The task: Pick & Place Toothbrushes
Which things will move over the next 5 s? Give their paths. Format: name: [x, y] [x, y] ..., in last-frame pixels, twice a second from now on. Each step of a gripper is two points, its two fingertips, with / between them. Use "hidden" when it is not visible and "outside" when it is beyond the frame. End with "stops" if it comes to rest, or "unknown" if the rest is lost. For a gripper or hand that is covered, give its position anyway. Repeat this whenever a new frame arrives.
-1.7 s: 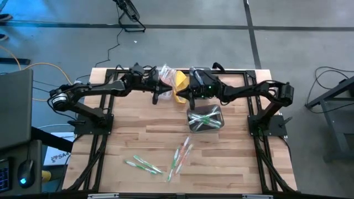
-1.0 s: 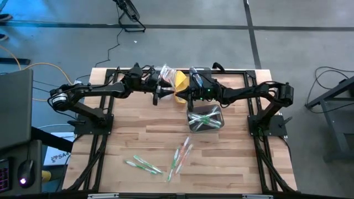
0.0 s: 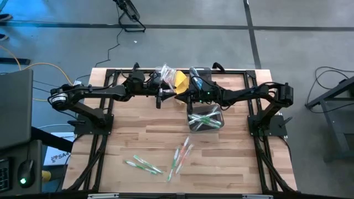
wrapped orange toothbrush: [173, 92] [173, 92] [173, 92] [173, 92] [173, 92] [173, 92] [174, 90] [170, 85] [166, 81] stops
robot's left gripper: [176, 88]/[176, 94] [176, 88]/[176, 94] [176, 88]/[176, 94] [176, 88]/[176, 94] [176, 90]/[176, 92] [176, 90]/[176, 92] [175, 88]/[175, 89] [166, 72]/[166, 73] [165, 78]/[165, 79] stops
robot's right gripper: [175, 97]/[175, 97] [175, 97]/[175, 97] [175, 97]/[175, 97] [175, 97]/[175, 97] [175, 97]/[175, 96] [175, 97]/[175, 96] [178, 101]/[180, 93] [187, 95]/[191, 86] stops

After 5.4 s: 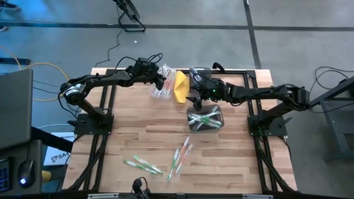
robot's left gripper: [164, 77]/[166, 79] [164, 77]/[166, 78] [161, 76]/[164, 78] [160, 76]/[164, 80] [161, 75]/[165, 80] [159, 70]/[162, 75] [167, 89]/[168, 96] [161, 118]/[161, 126] [155, 141]/[152, 150] [151, 153]/[148, 162] [150, 158]/[147, 166]
robot's right gripper: [186, 97]/[190, 88] [186, 97]/[190, 88] [186, 97]/[190, 88] [186, 97]/[190, 88] [186, 97]/[190, 88] [186, 97]/[190, 88] [185, 103]/[188, 93] [184, 109]/[186, 99] [186, 113]/[188, 104] [186, 119]/[188, 109] [188, 122]/[189, 112]

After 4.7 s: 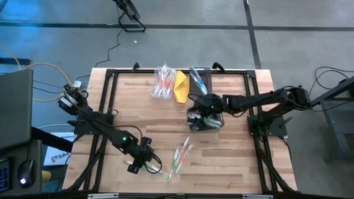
wrapped green toothbrush: [148, 164] [148, 164] [148, 164] [152, 160] [151, 161] [151, 160] [153, 154] [160, 134] [169, 116] [176, 109] [176, 109]
robot's left gripper: [149, 156]/[146, 164] [151, 159]/[147, 167] [150, 159]/[147, 167] [149, 161]/[149, 163] [150, 162]/[150, 162] [152, 162]/[151, 163] [156, 154]/[155, 155] [158, 138]/[158, 138] [168, 116]/[168, 116] [174, 112]/[174, 112] [173, 112]/[173, 112]
robot's right gripper: [187, 121]/[189, 111] [188, 122]/[190, 113] [189, 121]/[190, 112] [189, 122]/[191, 112] [189, 122]/[191, 112] [189, 122]/[191, 112] [190, 123]/[191, 114] [196, 137]/[193, 129] [192, 131]/[188, 121] [180, 117]/[179, 105] [179, 112]/[179, 106]

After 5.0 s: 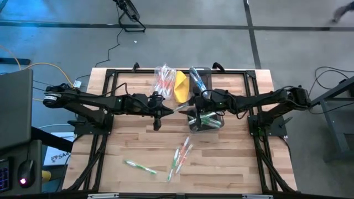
wrapped green toothbrush: [176, 109] [179, 110] [182, 111] [192, 113] [202, 115] [207, 117] [206, 119] [205, 120] stops
robot's left gripper: [173, 112]/[173, 112] [173, 112]/[173, 113] [172, 107]/[173, 114] [172, 105]/[173, 112] [172, 106]/[173, 113] [171, 106]/[173, 113] [171, 106]/[172, 113] [170, 107]/[171, 114] [169, 108]/[170, 114] [167, 110]/[168, 116] [165, 130]/[164, 137]
robot's right gripper: [179, 112]/[179, 106] [179, 110]/[179, 109] [182, 109]/[182, 108] [206, 105]/[206, 104] [213, 116]/[213, 115] [207, 119]/[207, 118] [209, 118]/[210, 116] [213, 112]/[216, 106] [215, 104]/[219, 100] [203, 110]/[204, 104] [197, 123]/[197, 116]

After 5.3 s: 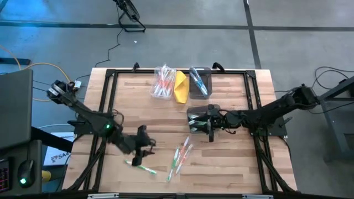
wrapped green toothbrush: [141, 167] [141, 167] [141, 167] [141, 167] [141, 166] [142, 166] [143, 164] [142, 161] [161, 142] [176, 122] [182, 112]
robot's left gripper: [156, 146]/[155, 153] [150, 162]/[149, 164] [144, 165]/[144, 166] [138, 166]/[138, 166] [137, 161]/[136, 167] [138, 161]/[137, 167] [138, 163]/[138, 164] [137, 163]/[137, 163] [155, 144]/[155, 145] [174, 123]/[174, 124] [181, 114]/[181, 115]
robot's right gripper: [193, 126]/[193, 120] [191, 129]/[191, 124] [191, 132]/[192, 127] [191, 132]/[192, 126] [191, 132]/[192, 126] [191, 132]/[192, 127] [192, 136]/[192, 131] [197, 143]/[195, 137] [200, 141]/[197, 134] [199, 135]/[197, 129] [198, 114]/[199, 108]

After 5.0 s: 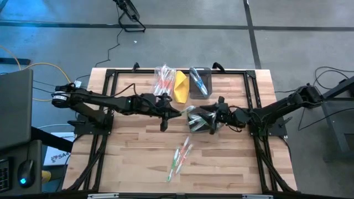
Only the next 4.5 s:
wrapped green toothbrush: [182, 112] [183, 110] [183, 110] [183, 110] [184, 109] [184, 108] [188, 107] [196, 107] [198, 109] [200, 111]
robot's left gripper: [181, 114]/[181, 115] [181, 112]/[181, 112] [181, 112]/[181, 112] [180, 112]/[180, 113] [179, 112]/[179, 113] [179, 112]/[179, 113] [179, 108]/[180, 116] [174, 100]/[175, 109] [175, 102]/[176, 111] [175, 103]/[176, 112]
robot's right gripper: [198, 114]/[199, 108] [191, 113]/[192, 107] [185, 113]/[186, 103] [181, 111]/[181, 105] [181, 106]/[181, 106] [181, 106]/[181, 106] [181, 106]/[181, 106] [192, 107]/[192, 106] [202, 104]/[202, 104] [200, 104]/[201, 103]

